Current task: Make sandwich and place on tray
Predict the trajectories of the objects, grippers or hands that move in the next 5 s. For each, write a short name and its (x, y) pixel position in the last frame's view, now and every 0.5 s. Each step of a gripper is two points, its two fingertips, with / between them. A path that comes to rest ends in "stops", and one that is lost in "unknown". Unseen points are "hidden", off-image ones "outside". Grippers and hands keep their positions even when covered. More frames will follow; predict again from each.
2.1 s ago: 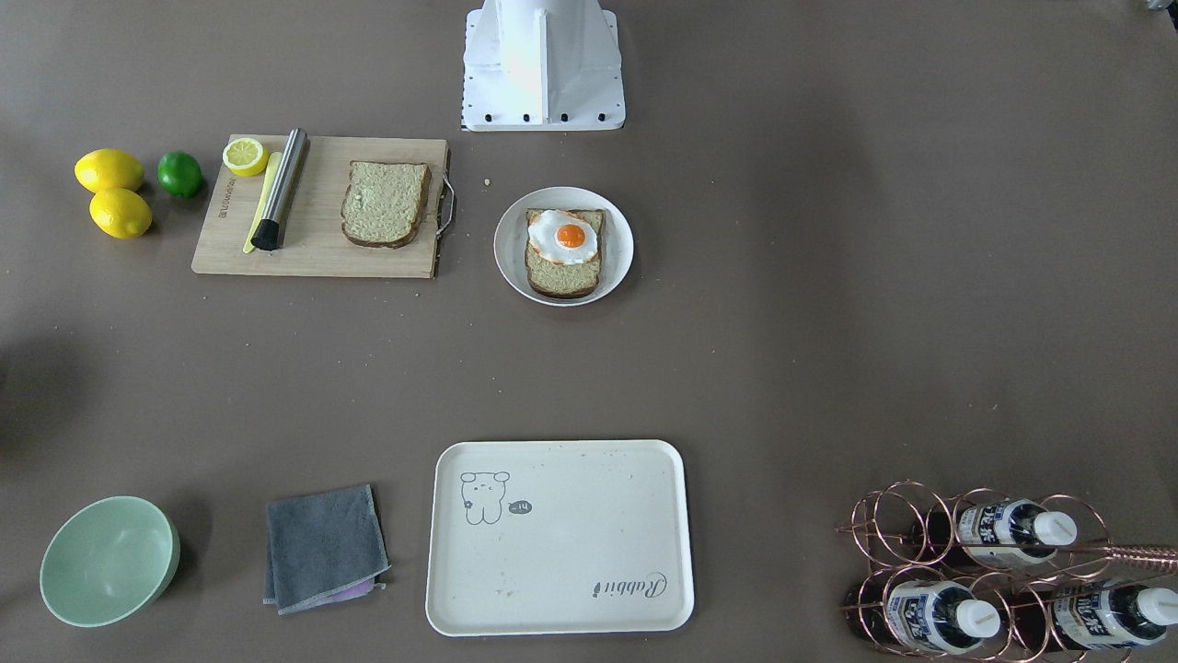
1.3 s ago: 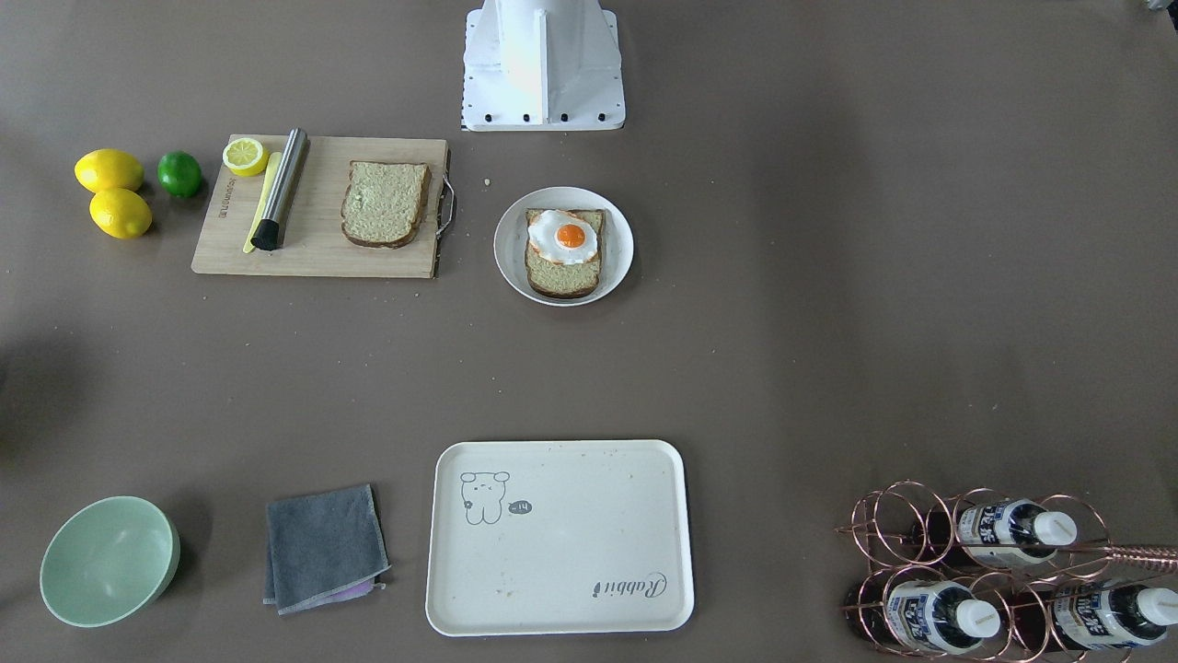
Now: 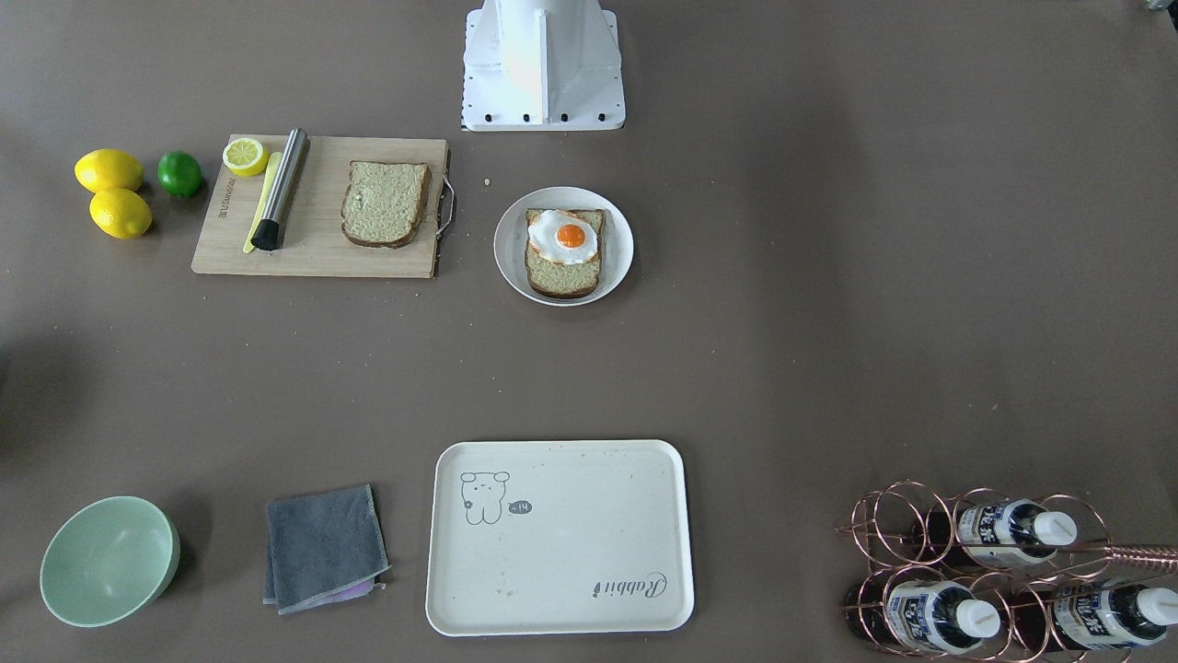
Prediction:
robot's right gripper: outside outside outside outside outside outside outside (30, 234)/outside (170, 222)/(107, 240) (309, 218)/(252, 227) (360, 214)/(309, 220)

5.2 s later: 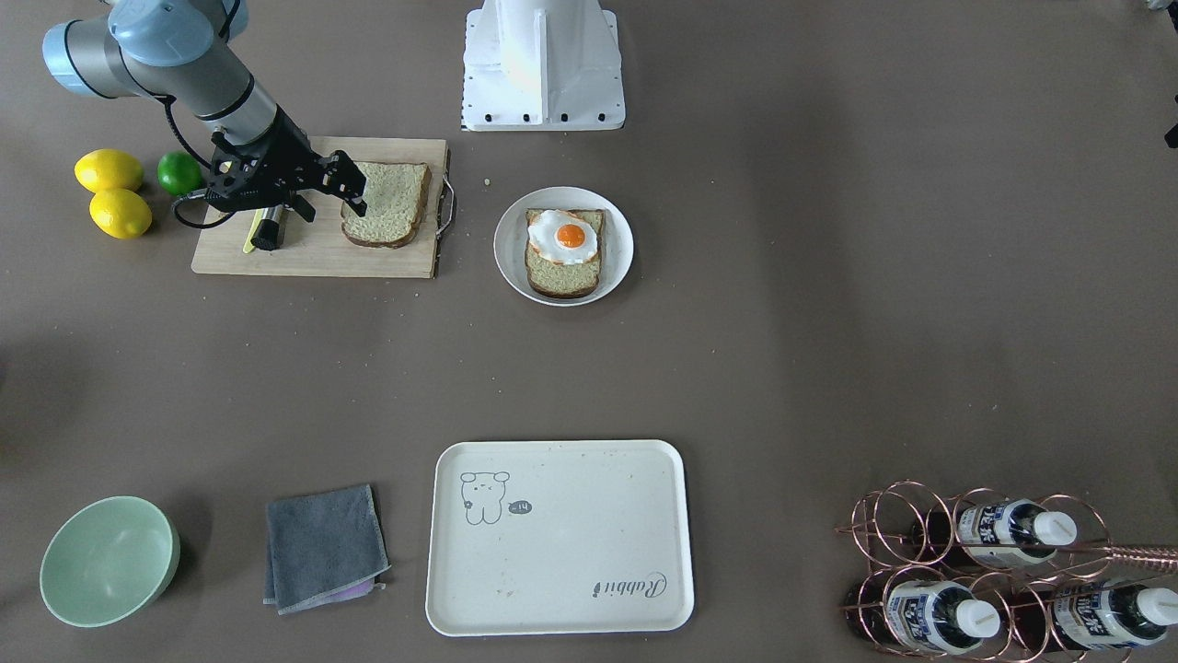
plain bread slice: (385, 203) (385, 203) (385, 203) (388, 202) (394, 200) (413, 201) (472, 209) (531, 218) (558, 227) (562, 232) (566, 235)
robot's right gripper: (362, 214)/(315, 219) (366, 213)/(325, 218) (365, 215)/(330, 218) (359, 216)/(343, 218) (360, 215)/(355, 216) (372, 202)/(369, 203) (445, 190)/(441, 192) (513, 216)/(510, 218) (528, 241)/(524, 242) (534, 244)/(530, 245) (537, 248)/(534, 249)

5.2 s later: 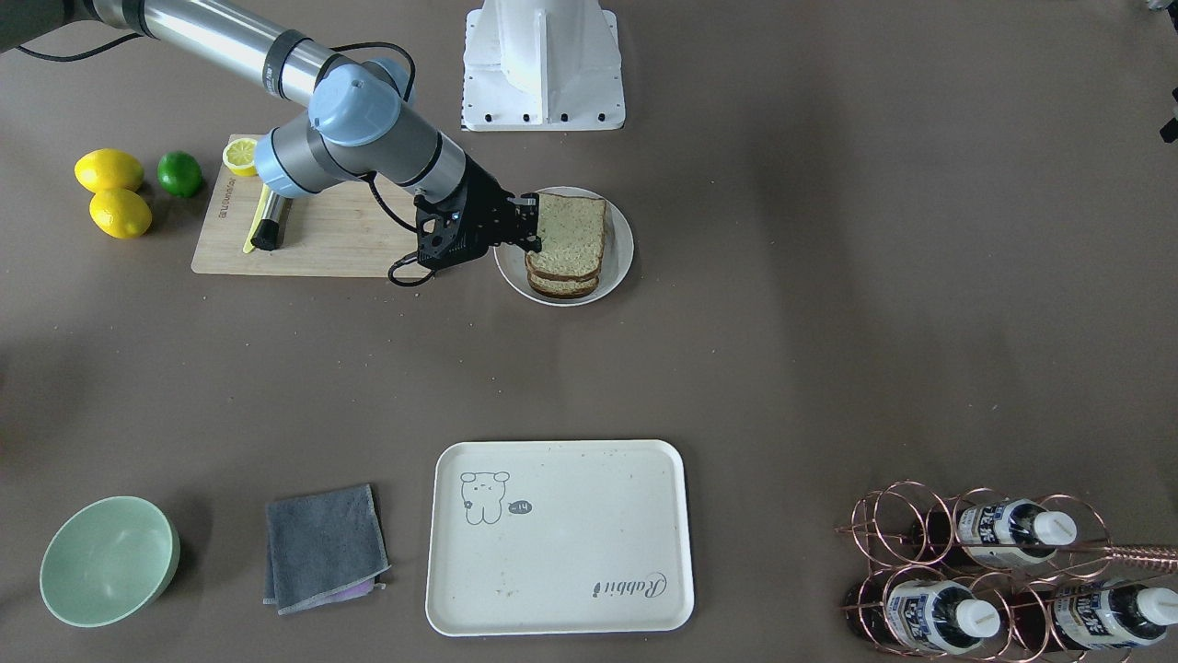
plain bread slice: (567, 236) (571, 239) (571, 239) (571, 239) (571, 239) (571, 239) (571, 239) (569, 245) (567, 253) (566, 268) (575, 335)
round white plate: (563, 245) (563, 245) (563, 245) (563, 245) (563, 245) (563, 245) (563, 245) (561, 249) (558, 254) (557, 266) (564, 333)
bread slice with fried egg: (563, 252) (563, 252) (563, 252) (563, 252) (563, 252) (563, 252) (563, 252) (560, 257) (557, 262) (555, 275) (561, 343)
robot's left gripper: outside/(1154, 146) outside/(1144, 148) (1105, 187)/(1051, 174) (955, 211)/(905, 198) (780, 224)/(731, 213) (682, 254)/(635, 245) (645, 258)/(612, 253) (637, 260)/(614, 256) (630, 258)/(616, 256) (626, 267)/(624, 267) (640, 323)/(639, 323)
robot's right gripper: (537, 249)/(534, 250) (551, 246)/(524, 254) (542, 250)/(490, 264) (448, 278)/(395, 291) (305, 295)/(253, 312) (206, 299)/(154, 320) (196, 298)/(144, 318) (199, 297)/(146, 317) (199, 296)/(146, 315) (186, 295)/(134, 314) (159, 293)/(107, 310)

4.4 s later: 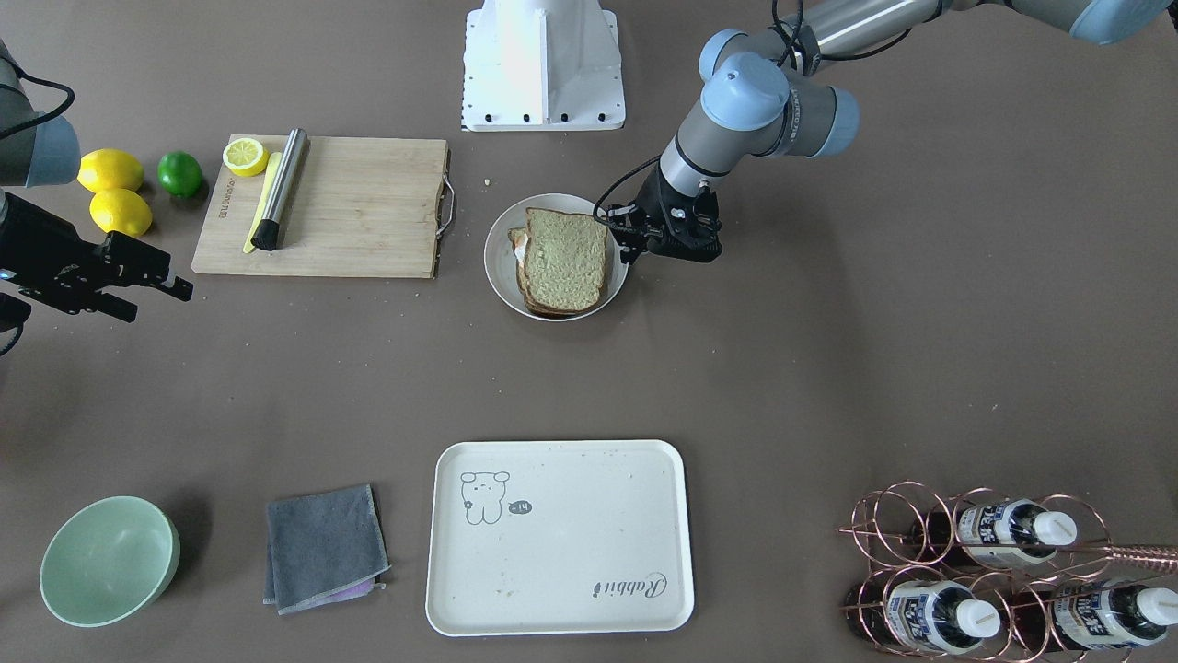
plain bread slice: (565, 260) (574, 327) (573, 410) (563, 504) (570, 534) (574, 537) (579, 539) stops
round white plate: (556, 258) (563, 325) (562, 407) (554, 501) (560, 533) stops
bread slice with fried egg: (554, 267) (560, 334) (558, 416) (549, 510) (554, 538) stops
robot's left gripper: (624, 263)/(623, 263) (639, 314)/(637, 314) (643, 399)/(641, 399) (635, 476)/(633, 476) (639, 503)/(638, 503) (653, 504)/(632, 508) (747, 444)/(685, 450) (885, 400)/(808, 394) (1108, 354)/(1027, 331) outside/(1146, 250) outside
robot's right gripper: (190, 295)/(138, 314) (163, 293)/(110, 310) (112, 284)/(57, 301) (96, 263)/(40, 280) (97, 261)/(41, 278) (98, 262)/(42, 279) (77, 279)/(16, 296) outside outside outside outside

